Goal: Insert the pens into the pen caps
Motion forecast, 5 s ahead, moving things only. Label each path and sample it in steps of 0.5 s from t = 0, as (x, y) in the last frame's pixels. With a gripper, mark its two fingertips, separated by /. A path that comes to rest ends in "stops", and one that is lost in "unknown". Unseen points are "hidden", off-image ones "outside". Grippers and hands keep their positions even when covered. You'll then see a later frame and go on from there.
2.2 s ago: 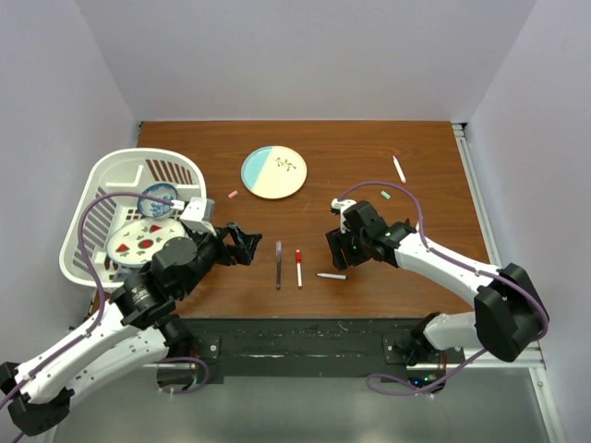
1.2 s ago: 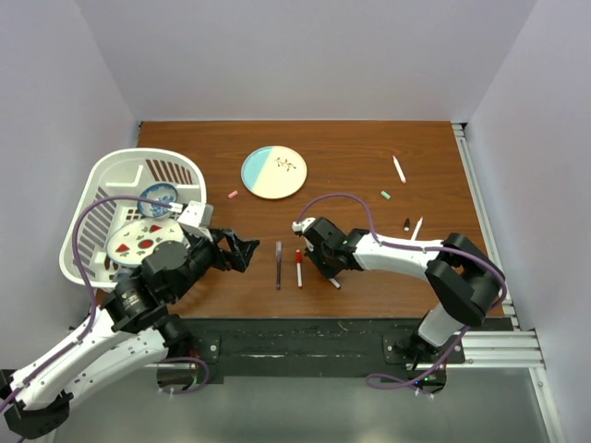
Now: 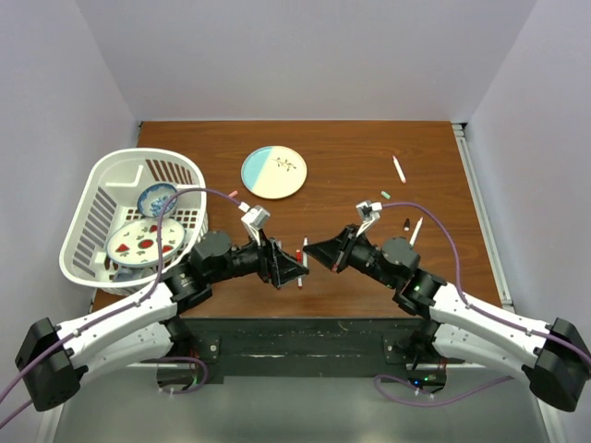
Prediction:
thin white marker body: (305, 253) (304, 253) (302, 253) (285, 249) (269, 247) (256, 245) stops
black pen cap: (406, 224) (406, 224) (406, 224) (406, 224) (406, 224) (405, 224) (398, 223) (393, 222) hidden (386, 225) (386, 224)
robot's left gripper: (297, 260)/(308, 269) (311, 263)/(314, 266) (308, 262)/(309, 262) (275, 246)/(275, 247) (262, 249)/(263, 250) stops
robot's right gripper: (305, 247)/(305, 247) (306, 248)/(306, 248) (307, 250)/(315, 247) (357, 211)/(377, 214) (400, 213)/(416, 218) (399, 217)/(412, 220) (386, 216)/(398, 219) (374, 216)/(386, 218) (370, 223)/(381, 224) (384, 218)/(395, 221) (383, 219)/(393, 223)

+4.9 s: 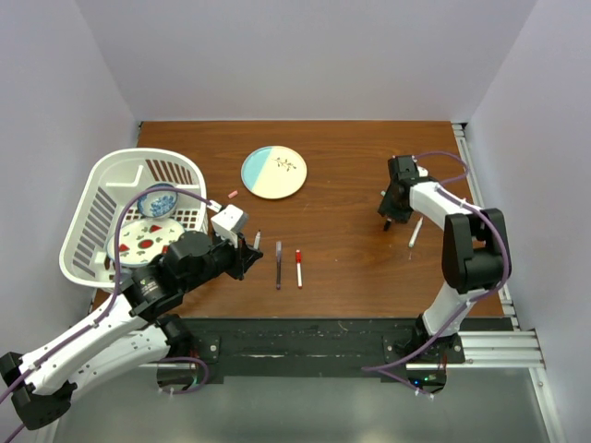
thin white marker body: (256, 245) (256, 245) (271, 253) (299, 269) (315, 267) (319, 265) stops
black pen cap: (387, 224) (385, 225) (369, 233) (344, 229) (335, 233) (328, 238) stops
robot's left gripper: (260, 251)/(261, 252) (261, 252)/(261, 252) (276, 260)/(277, 260) (305, 276)/(305, 277) (323, 274)/(324, 275) stops
robot's right gripper: (385, 214)/(396, 219) (387, 220)/(390, 221) (368, 229)/(369, 229) (347, 222)/(348, 222) (336, 226)/(336, 226) (329, 232)/(329, 232) stops

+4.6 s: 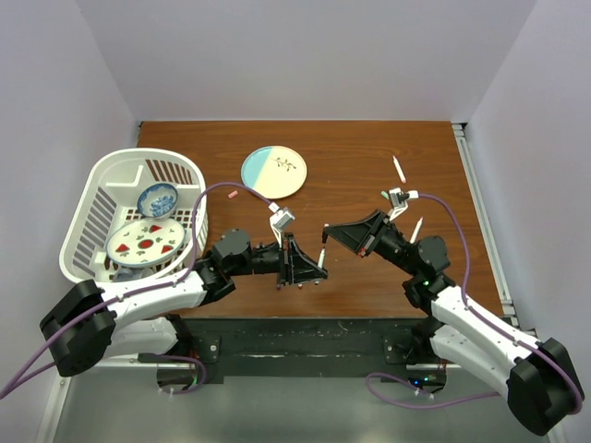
thin white marker body: (320, 265) (320, 266) (320, 267) (319, 268) (321, 268) (324, 266) (327, 265) (327, 261) (318, 252) (313, 248) (319, 266)
black pen cap: (324, 234) (325, 237) (325, 240) (325, 241) (327, 243) (331, 244) (335, 246) (335, 242) (325, 232) (316, 228) (318, 248)
robot's left gripper: (327, 274)/(327, 274) (327, 274)/(327, 275) (326, 275)/(326, 275) (326, 276)/(326, 276) (326, 275)/(327, 276) (327, 276)/(327, 277) (332, 269)/(332, 269) (330, 266)/(330, 267) (323, 254)/(324, 255) (301, 246)/(312, 263) (268, 244)/(289, 265)
robot's right gripper: (325, 228)/(325, 228) (327, 229)/(327, 229) (325, 234)/(325, 233) (325, 234)/(325, 234) (324, 239)/(324, 239) (329, 248)/(329, 248) (334, 245)/(334, 245) (334, 244)/(334, 244) (327, 229)/(328, 229) (315, 210)/(315, 210) (321, 252)/(321, 252)

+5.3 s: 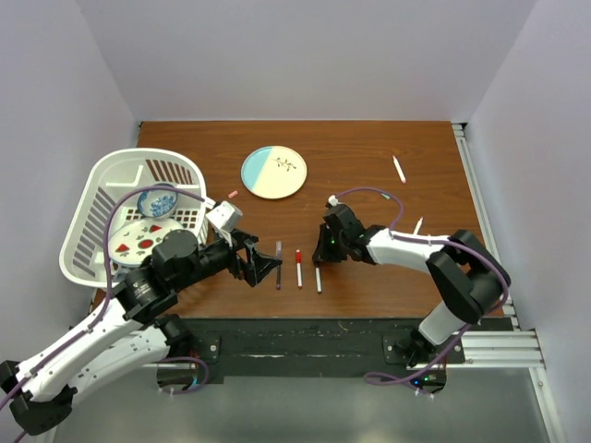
thick white highlighter body: (416, 232) (416, 232) (416, 232) (413, 230) (386, 241) (333, 243) (326, 246) (325, 247) (317, 251) (290, 249) (272, 252)
robot's left gripper: (258, 238)/(281, 259) (250, 235)/(274, 254) (248, 236)/(272, 255) (247, 236)/(271, 254) (256, 242)/(277, 260) (292, 253)/(307, 265) (320, 253)/(328, 262) (333, 250)/(335, 253) (332, 255)/(332, 256) (297, 247)/(299, 249) (274, 254)/(275, 256)
robot's right gripper: (315, 257)/(317, 257) (347, 217)/(361, 219) (407, 228)/(420, 231) (414, 223)/(417, 225) (386, 234)/(386, 234) (334, 234)/(334, 234) (327, 236)/(327, 236) (326, 239)/(326, 239) (326, 233)/(330, 232) (343, 187)/(356, 185) (380, 195)/(392, 192)

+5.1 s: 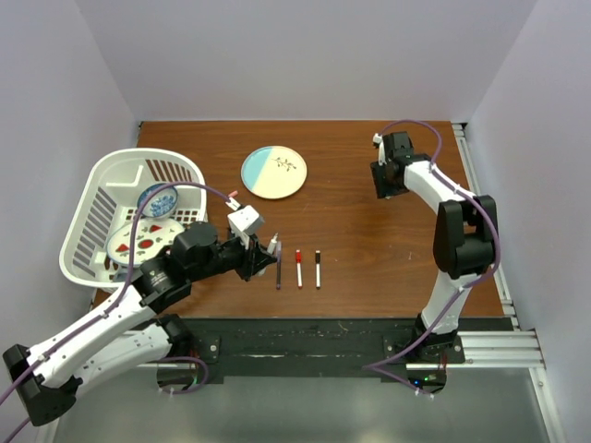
thick white highlighter body: (269, 254) (267, 254) (267, 254) (274, 256) (292, 262) (304, 262) (308, 261) (308, 261) (307, 265) (307, 266) (301, 264)
light green pen cap: (385, 195) (385, 195) (384, 196) (367, 213) (334, 220) (321, 227) (319, 225) (314, 232) (313, 242) (312, 244) (305, 241)
robot's left gripper: (274, 255)/(275, 256) (272, 255)/(274, 256) (272, 255)/(274, 256) (271, 254)/(273, 256) (297, 271)/(298, 272) (314, 264)/(315, 265) (317, 264)/(317, 265) (317, 264)/(317, 265) (315, 267)/(316, 268) (315, 268)/(316, 270) (310, 265)/(310, 267)
robot's right gripper: (382, 195)/(394, 192) (383, 192)/(394, 190) (384, 194)/(385, 194) (374, 225)/(376, 225) (324, 223)/(326, 223) (321, 225)/(322, 225) (319, 223)/(319, 223) (313, 231)/(314, 231) (312, 241)/(313, 241) (311, 253)/(313, 251) (305, 243)/(312, 232)

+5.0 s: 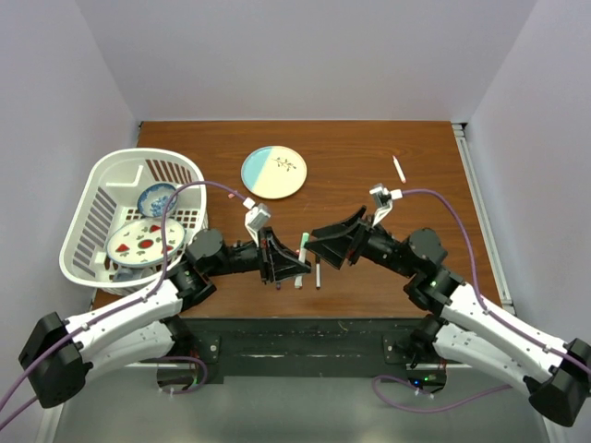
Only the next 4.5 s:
thick white highlighter body: (301, 264) (299, 268) (298, 270) (298, 276) (296, 279) (293, 280) (288, 275) (281, 269) (291, 256) (319, 255)
light green pen cap: (305, 241) (303, 245) hidden hidden hidden hidden hidden (293, 253) hidden hidden
robot's left gripper: (310, 265)/(310, 267) (308, 271)/(308, 273) (307, 272)/(308, 274) (307, 278)/(307, 280) (304, 282)/(305, 283) (301, 281)/(302, 282) (295, 274)/(295, 276) (289, 271)/(289, 273) (282, 246)/(282, 259) (259, 229)/(273, 253)
robot's right gripper: (306, 243)/(312, 232) (292, 238)/(295, 233) (293, 245)/(294, 243) (292, 254)/(292, 254) (289, 259)/(289, 258) (288, 261)/(288, 260) (285, 256)/(285, 255) (281, 252)/(281, 251) (289, 242)/(290, 241) (328, 226)/(330, 225)

